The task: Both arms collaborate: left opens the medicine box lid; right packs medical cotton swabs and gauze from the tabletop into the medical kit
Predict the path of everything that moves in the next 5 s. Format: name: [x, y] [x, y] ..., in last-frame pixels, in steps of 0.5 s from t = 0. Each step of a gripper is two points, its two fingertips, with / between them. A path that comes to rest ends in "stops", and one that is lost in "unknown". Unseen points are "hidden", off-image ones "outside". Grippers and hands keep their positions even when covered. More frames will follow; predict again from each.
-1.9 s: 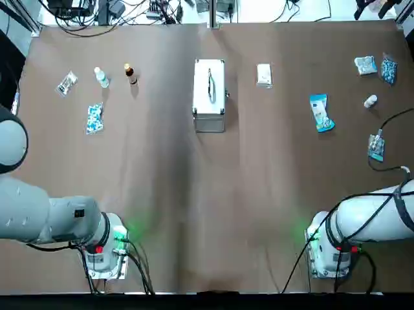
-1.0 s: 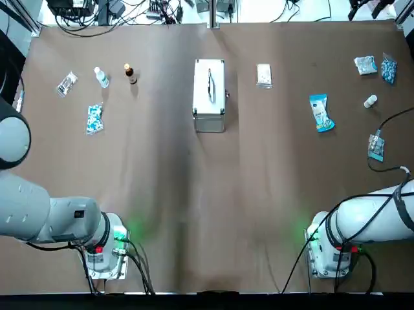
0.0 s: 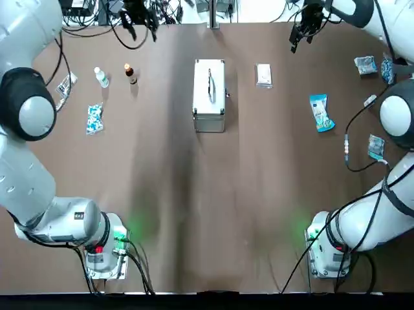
silver medicine box lid with handle: [209, 88] [209, 88] [209, 88] [209, 88] [209, 88] [209, 88] [209, 88] [209, 88] [208, 87] [207, 84] [204, 80]
left gripper: [135, 40]/[155, 41] [165, 55]/[185, 54] [189, 68]/[208, 63] [198, 77]/[216, 72] [202, 81]/[216, 79] [204, 83]/[214, 81] [205, 84]/[211, 83] [206, 84]/[209, 84] [206, 83]/[209, 83] [203, 81]/[206, 80] [198, 77]/[201, 77]
right gripper: [293, 52]/[309, 43] [281, 56]/[294, 45] [272, 61]/[280, 49] [259, 75]/[261, 60] [244, 84]/[241, 67] [235, 90]/[231, 74] [232, 96]/[229, 82] [230, 100]/[227, 90] [229, 100]/[226, 92] [228, 99]/[225, 92] [227, 97]/[225, 92]

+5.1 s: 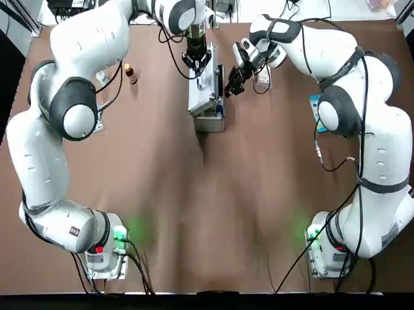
silver medicine box lid with handle: [203, 79] [200, 77] [196, 76] [193, 76] [187, 77] stops
left gripper: [197, 76]/[200, 76] [192, 75]/[196, 74] [187, 72]/[191, 71] [180, 64]/[186, 64] [169, 60]/[177, 59] [156, 51]/[170, 50] [137, 36]/[158, 35] [120, 25]/[142, 25] outside outside outside
right gripper: [227, 97]/[225, 92] [227, 97]/[225, 92] [227, 97]/[225, 92] [227, 97]/[225, 92] [227, 97]/[225, 92] [227, 97]/[225, 92] [228, 98]/[225, 92] [230, 99]/[226, 89] [232, 98]/[227, 85] [239, 93]/[233, 77] [249, 76]/[243, 60]

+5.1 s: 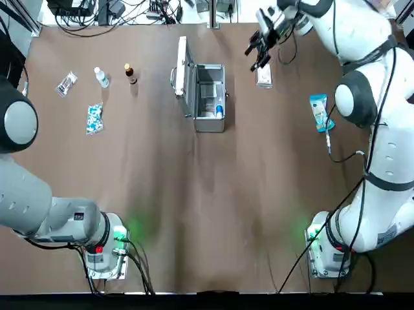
right gripper: [252, 70]/[246, 54] [269, 36]/[265, 20] [279, 23]/[279, 10] [288, 11]/[292, 2] [301, 7]/[312, 2] [315, 5]/[334, 5] [321, 35]/[339, 35] [324, 66]/[343, 68] [320, 90]/[336, 91] [317, 105]/[330, 105] [316, 109]/[325, 109]

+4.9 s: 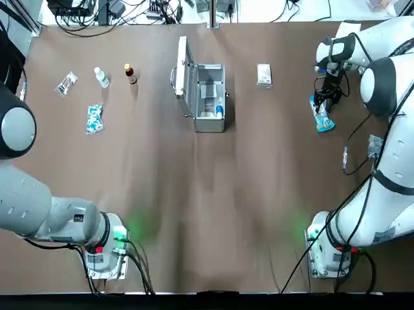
blue cotton swab packet: [321, 113] [318, 102] [314, 91] [280, 65] [239, 59] [215, 78] [211, 92] [210, 95] stops
right gripper: [317, 112]/[326, 112] [314, 101]/[321, 101] [312, 90]/[316, 91] [278, 65]/[282, 65] [237, 58]/[241, 60] [213, 77]/[217, 79] [214, 74]/[226, 80] [240, 59]/[255, 63] [263, 56]/[280, 57] [261, 65]/[277, 65] [258, 72]/[274, 72]

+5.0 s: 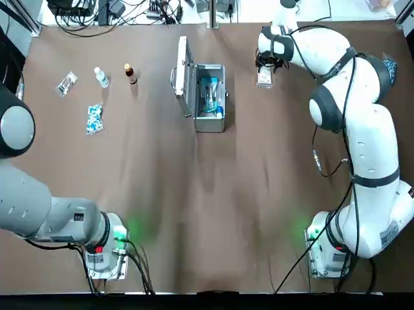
white gauze packet: [264, 75] [265, 75] [265, 74] [252, 68] [239, 62] [222, 77] [218, 82] [217, 90] stops
right gripper: [258, 72]/[274, 72] [258, 75]/[271, 75] [261, 72]/[268, 72] [249, 65]/[256, 66] [237, 57]/[244, 59] [219, 71]/[227, 73] [212, 76]/[224, 80] [211, 71]/[227, 76] [240, 46]/[258, 52] [293, 18]/[311, 24] [324, 8]/[345, 12]

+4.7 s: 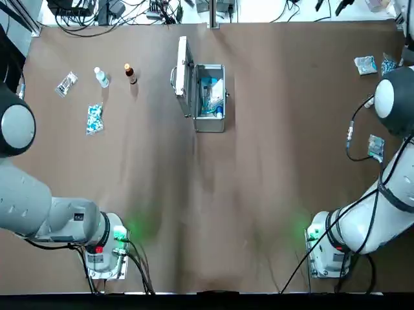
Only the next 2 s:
right gripper: [317, 11]/[337, 15] [330, 6]/[352, 9] outside outside outside

